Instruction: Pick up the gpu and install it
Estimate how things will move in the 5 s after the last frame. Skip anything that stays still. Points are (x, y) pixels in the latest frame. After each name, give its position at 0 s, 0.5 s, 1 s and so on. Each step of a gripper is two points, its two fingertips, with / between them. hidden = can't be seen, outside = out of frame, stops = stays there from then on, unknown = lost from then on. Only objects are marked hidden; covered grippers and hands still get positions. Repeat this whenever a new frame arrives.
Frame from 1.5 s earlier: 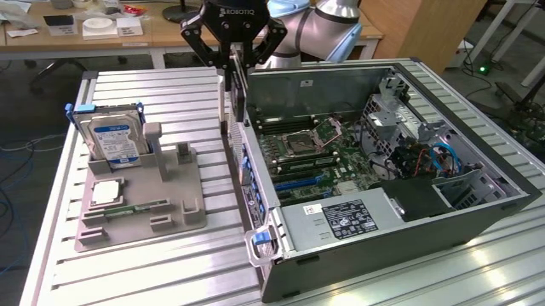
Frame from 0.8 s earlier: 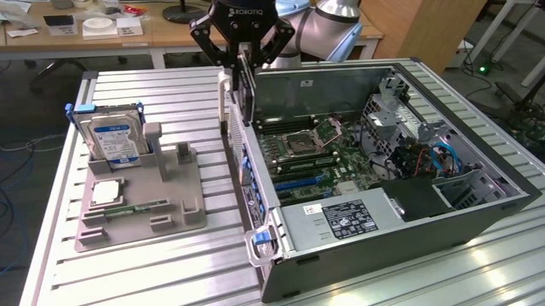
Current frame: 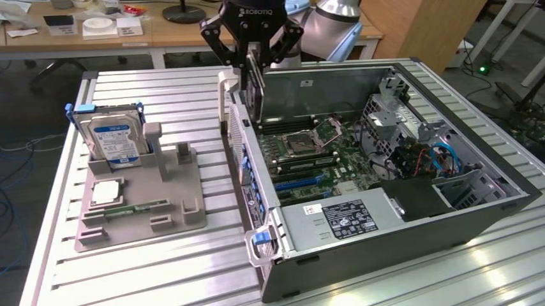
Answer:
graphics card: (255, 84) (261, 84) (267, 84) (272, 84) (278, 83) (283, 83) (288, 83) (295, 82) (302, 82) (309, 82) (314, 81)
gripper: (255, 87)/(244, 87) (261, 86)/(249, 87) (266, 86)/(255, 86) (271, 85)/(260, 86) (276, 85)/(265, 86) (281, 85)/(270, 85) (287, 84)/(275, 85) (292, 84)/(281, 84) (299, 83)/(288, 84) (305, 83)/(295, 83) (311, 82)/(300, 83)

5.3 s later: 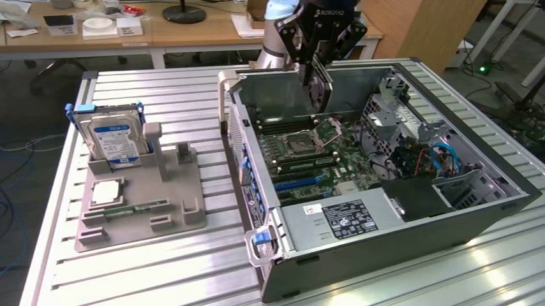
graphics card: (318, 81) (323, 80) (328, 80) (333, 80) (338, 80) (344, 79) (349, 79) stops
gripper: (314, 82)/(304, 82) (319, 81)/(309, 82) (324, 81)/(313, 82) (328, 81)/(318, 81) (333, 80)/(323, 81) (339, 80)/(329, 80) (345, 79)/(335, 80) stops

